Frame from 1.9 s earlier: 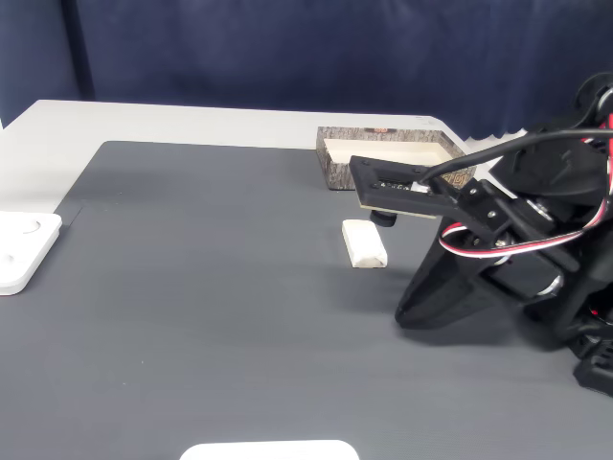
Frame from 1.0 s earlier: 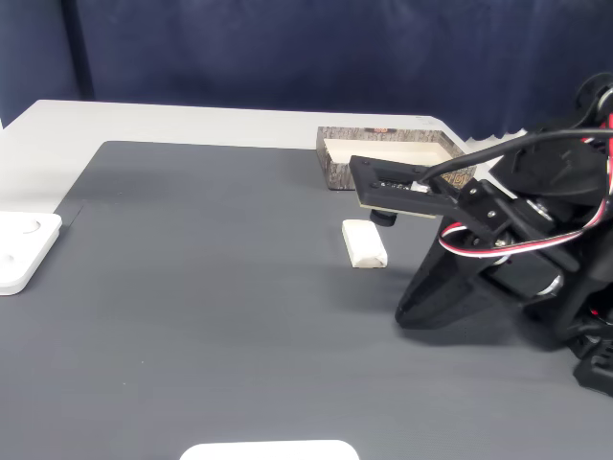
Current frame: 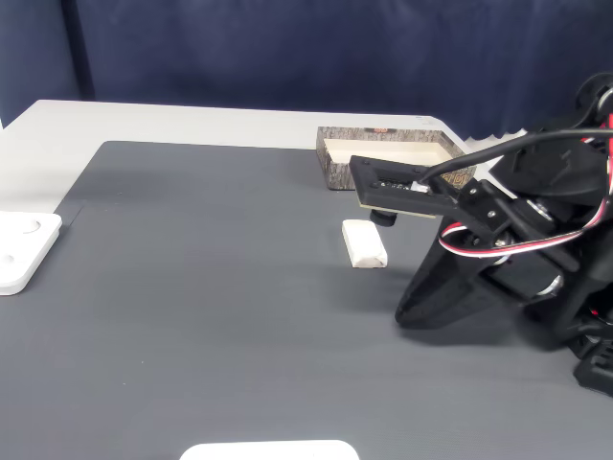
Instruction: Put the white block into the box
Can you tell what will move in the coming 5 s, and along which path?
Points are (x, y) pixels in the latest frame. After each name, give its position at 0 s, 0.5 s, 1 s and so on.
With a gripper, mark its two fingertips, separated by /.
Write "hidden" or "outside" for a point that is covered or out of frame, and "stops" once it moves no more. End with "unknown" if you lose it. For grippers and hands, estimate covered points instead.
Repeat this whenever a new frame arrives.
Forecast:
gripper: (430, 341)/(430, 340) (430, 334)/(430, 334) (433, 252)/(433, 252) (420, 236)/(420, 236) (411, 239)/(411, 238) (401, 237)/(400, 237) (381, 233)/(381, 233) (375, 231)/(375, 231) (375, 229)/(376, 228) (359, 223)/(372, 223) (360, 227)/(399, 223)

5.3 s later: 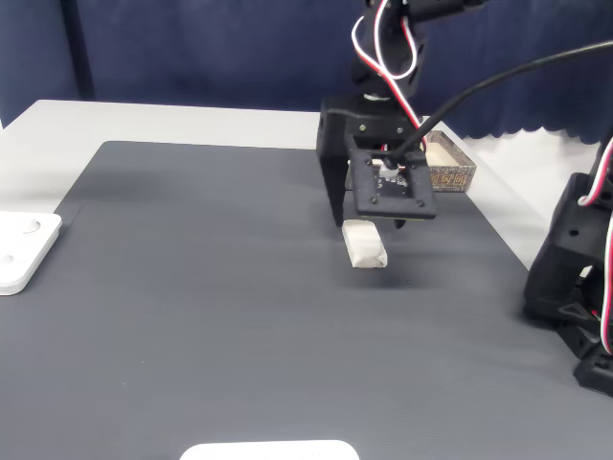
white block: (364, 243) (364, 243) (364, 243) (364, 243) (364, 243) (364, 243) (370, 244) (371, 244) (369, 240) (371, 203) (376, 155)
gripper: (351, 239)/(392, 231) (346, 238)/(389, 229) (346, 242)/(389, 233) (350, 248)/(393, 239) (349, 250)/(392, 242) (350, 255)/(392, 247) (355, 257)/(380, 253) (356, 258)/(376, 254) (352, 249)/(370, 245) (365, 231)/(379, 225) (378, 164)/(391, 160)

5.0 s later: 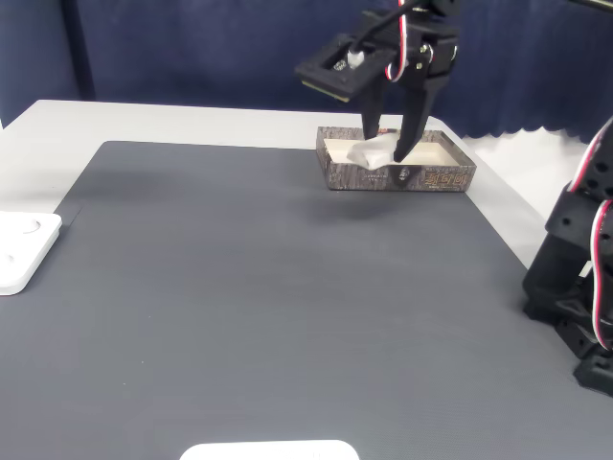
white block: (376, 151) (385, 132) (385, 131) (381, 141) (379, 149) (378, 153) (376, 153) (374, 156) stops
gripper: (378, 161)/(391, 157) (381, 131)/(393, 129) (373, 144)/(387, 143) (369, 152)/(382, 151) (370, 158)/(383, 157) (371, 160)/(382, 158) (368, 158)/(389, 153) (366, 154)/(393, 148) (364, 101)/(389, 92) (365, 116)/(365, 115) (353, 201)/(352, 200)

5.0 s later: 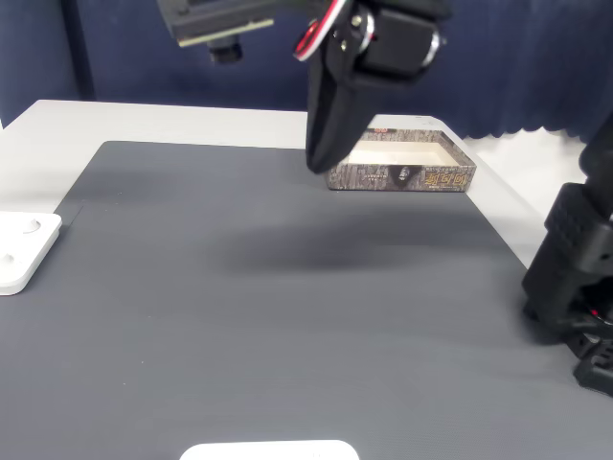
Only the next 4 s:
gripper: (353, 201)/(352, 200) (417, 267)/(416, 267) (436, 297)/(435, 296) (420, 334)/(420, 333) (414, 336)/(413, 336) (426, 349)/(426, 349) (435, 349)/(434, 348) stops

